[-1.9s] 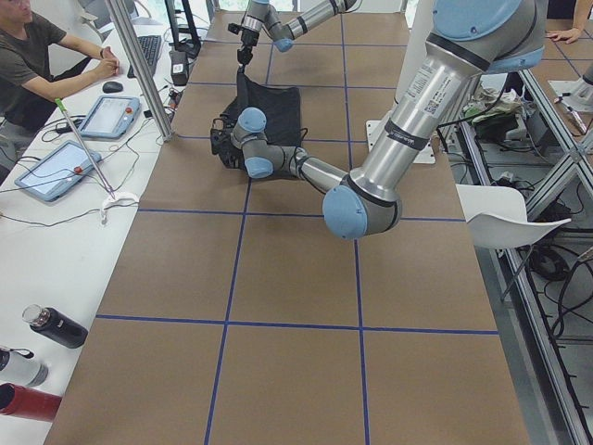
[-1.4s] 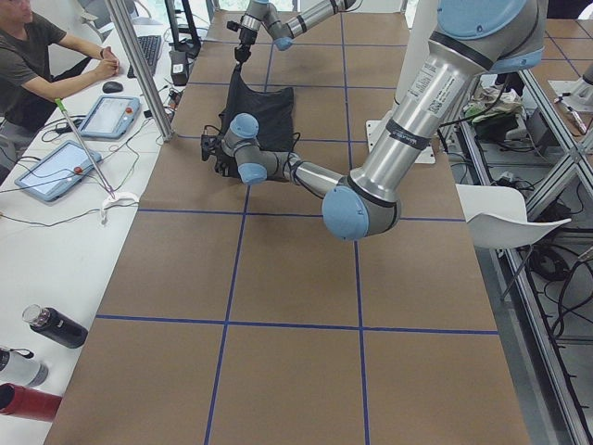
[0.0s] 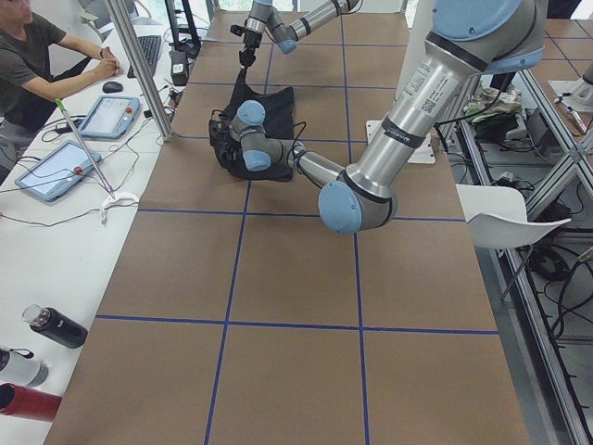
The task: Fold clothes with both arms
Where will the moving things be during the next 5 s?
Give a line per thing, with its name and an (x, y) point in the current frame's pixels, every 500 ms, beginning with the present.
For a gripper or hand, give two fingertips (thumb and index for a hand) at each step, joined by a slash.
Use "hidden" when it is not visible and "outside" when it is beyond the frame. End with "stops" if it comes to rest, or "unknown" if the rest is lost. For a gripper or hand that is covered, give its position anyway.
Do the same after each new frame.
black garment: (255, 131) (256, 134) (256, 134) (256, 134) (256, 134) (256, 134) (256, 134) (256, 134) (260, 134) (276, 133) (292, 133)
robot's left gripper: (228, 152)/(228, 151) (228, 161)/(228, 141) stops
robot's right gripper: (244, 74)/(245, 74) (240, 72)/(246, 73) (246, 69)/(257, 71) (265, 83)/(276, 82) (271, 84)/(281, 82) (278, 88)/(287, 85) (283, 92)/(291, 88) (286, 91)/(292, 89) (296, 91)/(296, 91) (314, 90)/(314, 90) (352, 91)/(352, 91)

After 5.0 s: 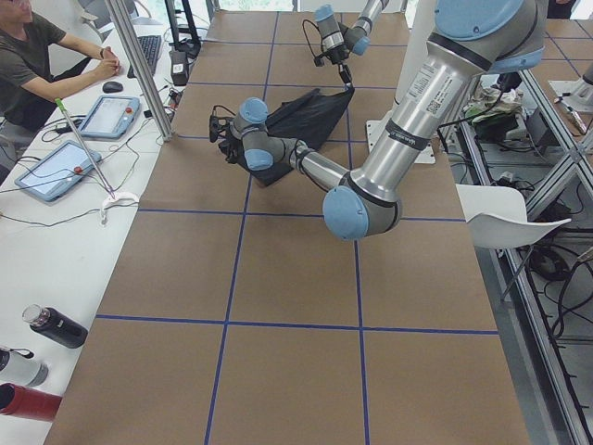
black garment: (291, 133) (300, 135) (308, 136) (308, 136) (308, 136) (308, 136) (308, 136) (308, 136) (308, 136) (305, 136) (300, 137)
robot's left gripper: (229, 159)/(229, 137) (229, 158)/(229, 136) (230, 158)/(230, 136) (235, 164)/(235, 143) (251, 176)/(250, 155) (262, 179)/(260, 159) (268, 181)/(267, 163) (269, 181)/(268, 167) (270, 175)/(270, 174) (269, 171)/(269, 170) (249, 170)/(249, 169)
robot's right gripper: (349, 91)/(349, 91) (373, 95)/(373, 95) (371, 93)/(373, 93) (338, 82)/(343, 84) (313, 74)/(319, 77) (306, 72)/(313, 75) (303, 69)/(310, 73) (301, 68)/(309, 72) (301, 68)/(308, 72) (300, 66)/(307, 70) (297, 63)/(305, 67)

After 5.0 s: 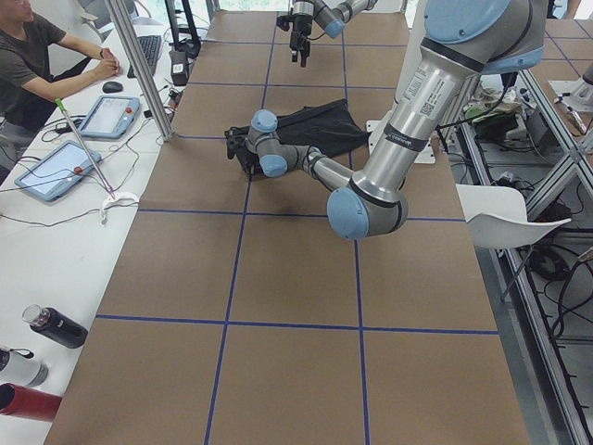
black garment: (301, 137) (289, 141) (281, 142) (276, 143) (272, 144) stops
robot's left gripper: (252, 170)/(252, 169) (229, 169)/(229, 168) (217, 163)/(217, 162) (208, 157)/(208, 156) (205, 152)/(205, 151) (204, 157)/(204, 149) (196, 157)/(197, 137) (195, 161)/(196, 140) (210, 170)/(211, 148) (223, 170)/(225, 147) (224, 170)/(227, 147)
robot's right gripper: (297, 63)/(305, 67) (294, 61)/(303, 65) (294, 61)/(302, 65) (294, 60)/(302, 64) (293, 60)/(301, 64) (293, 59)/(301, 64) (292, 58)/(300, 62) (286, 58)/(294, 63) (283, 73)/(288, 72) (287, 90)/(287, 81) (295, 110)/(292, 97)

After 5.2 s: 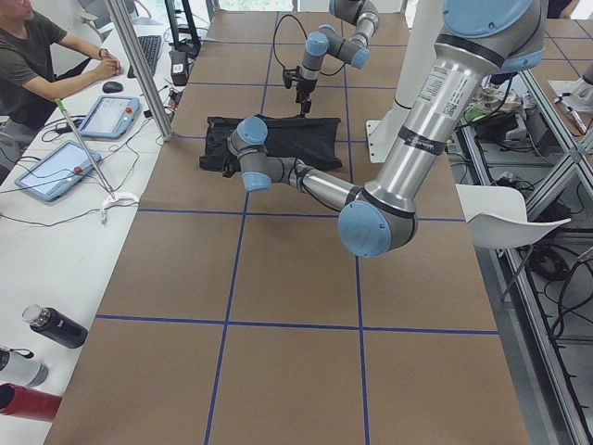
robot's right gripper: (302, 115)/(298, 102) (310, 121)/(305, 107) (311, 123)/(306, 109) (311, 125)/(307, 110) (311, 124)/(307, 110) (309, 117)/(305, 103) (309, 108)/(306, 95) (309, 104)/(306, 90) (314, 111)/(310, 97) (318, 116)/(314, 102) (316, 122)/(312, 107)

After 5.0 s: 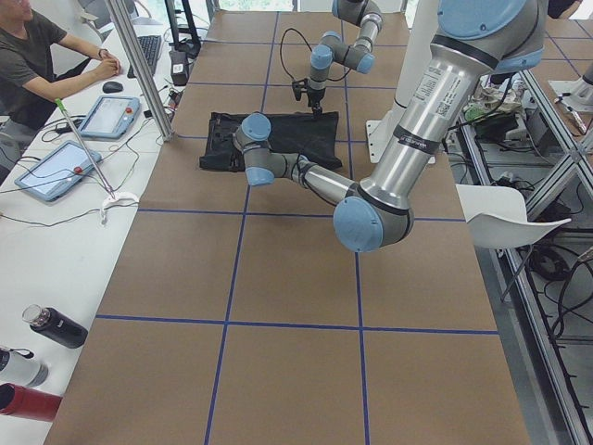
robot's right gripper: (316, 122)/(312, 107) (315, 119)/(310, 105) (315, 116)/(310, 102) (312, 114)/(308, 100) (308, 109)/(303, 95) (311, 114)/(306, 100) (314, 117)/(308, 103) (314, 116)/(308, 102) (310, 113)/(305, 99) (308, 111)/(303, 97) (313, 114)/(307, 100)

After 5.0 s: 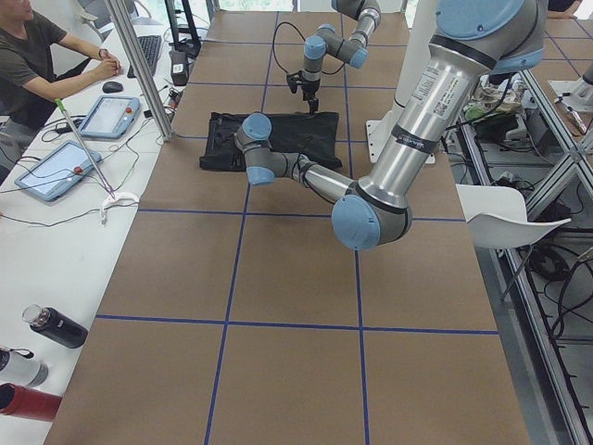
seated person's right-side hand: (110, 61)/(121, 69) (110, 61)/(121, 69) (110, 60)/(121, 66) (82, 59)/(92, 65) (67, 61)/(75, 67) (77, 68)/(85, 71) (82, 71)/(91, 73) stops

